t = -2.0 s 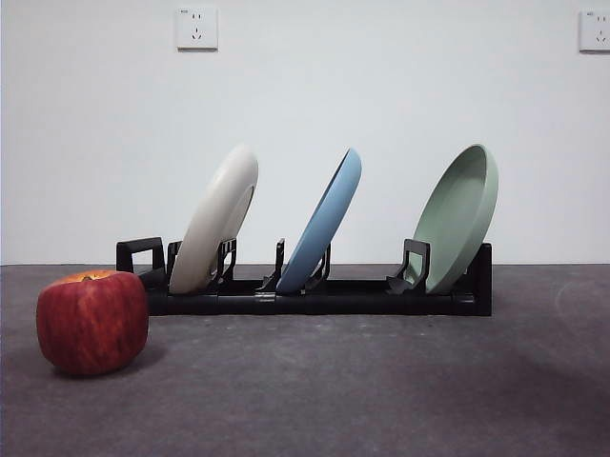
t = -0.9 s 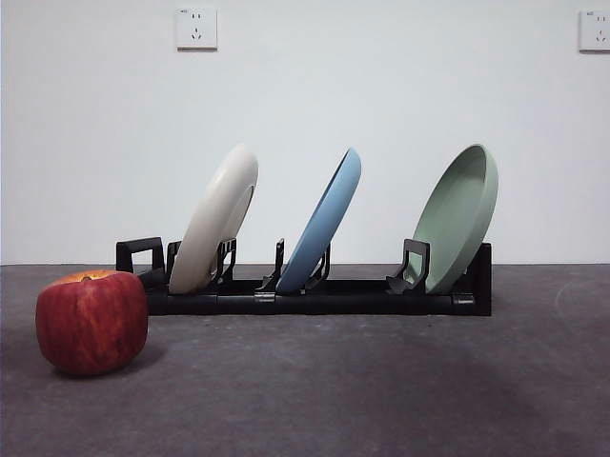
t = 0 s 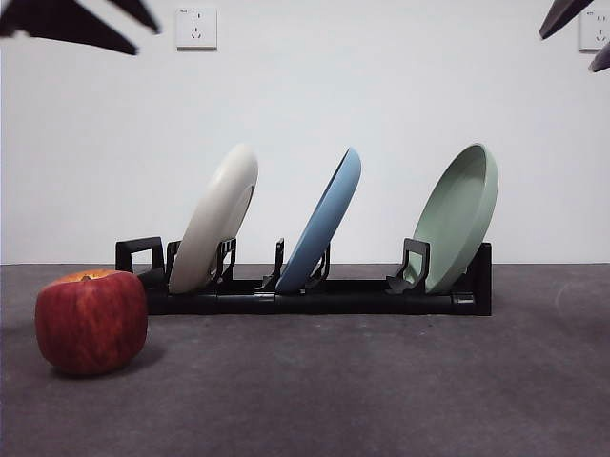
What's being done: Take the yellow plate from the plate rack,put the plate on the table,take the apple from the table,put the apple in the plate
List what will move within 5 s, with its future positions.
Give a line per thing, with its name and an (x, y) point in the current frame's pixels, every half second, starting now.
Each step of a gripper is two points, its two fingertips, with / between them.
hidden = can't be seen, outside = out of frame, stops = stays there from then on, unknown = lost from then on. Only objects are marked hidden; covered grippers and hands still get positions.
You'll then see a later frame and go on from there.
off-white plate: (215, 220) (215, 220) (213, 216) (207, 102) (236, 33) (302, 133) (328, 300) (333, 339) (336, 359) stops
left gripper: (136, 51)/(159, 31) (222, 153)/(252, 139) (237, 152)/(253, 157) (239, 63)/(254, 70) outside (379, 87)/(392, 87) (404, 279)/(425, 288) (398, 318)/(446, 341) (357, 222)/(422, 239) outside outside
right gripper: (541, 38)/(591, 70) (541, 38)/(591, 70) (539, 35)/(588, 66) (535, 7)/(582, 37) outside outside outside outside outside outside outside

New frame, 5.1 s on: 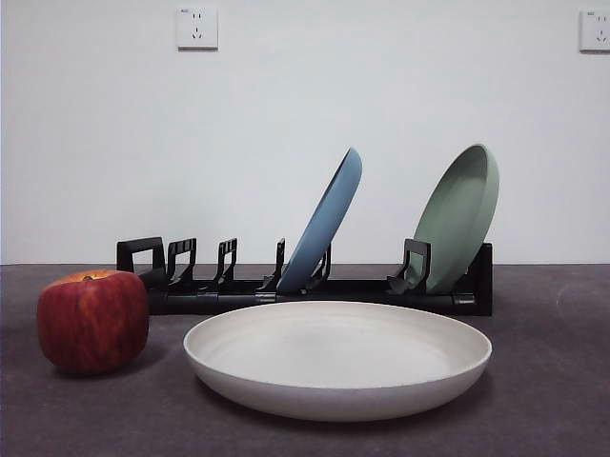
red apple: (92, 322) (92, 322) (85, 325) (175, 142) (430, 24) (454, 96) (366, 287) (347, 326) (343, 326) stops
right gripper: outside (27, 268)/(127, 263) (25, 340)/(131, 311) (125, 164)/(214, 157) (382, 33)/(470, 32) (405, 113)/(499, 105) (318, 314)/(412, 294) (298, 357)/(394, 336) (286, 347)/(390, 340) (290, 210)/(380, 223) (355, 46)/(396, 63)

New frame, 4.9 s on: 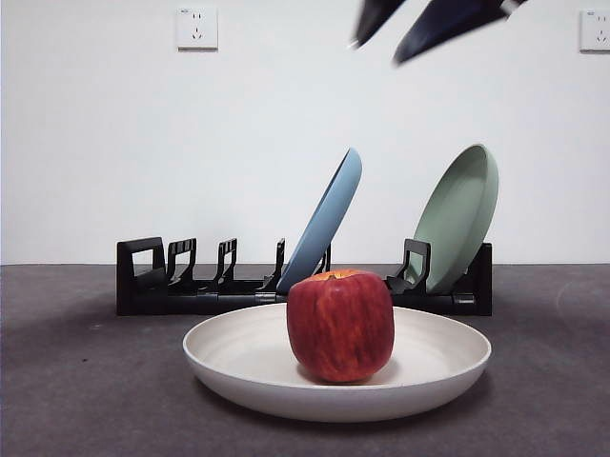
left gripper: outside outside (82, 97)/(85, 90) (61, 163)/(65, 154) (37, 173)/(42, 166) outside outside outside outside outside outside
right gripper: (355, 46)/(396, 63) outside (509, 101)/(513, 108) (521, 183)/(524, 192) (523, 183)/(526, 192) (523, 183)/(526, 192) (523, 183)/(526, 192) (523, 183)/(526, 192) outside outside outside

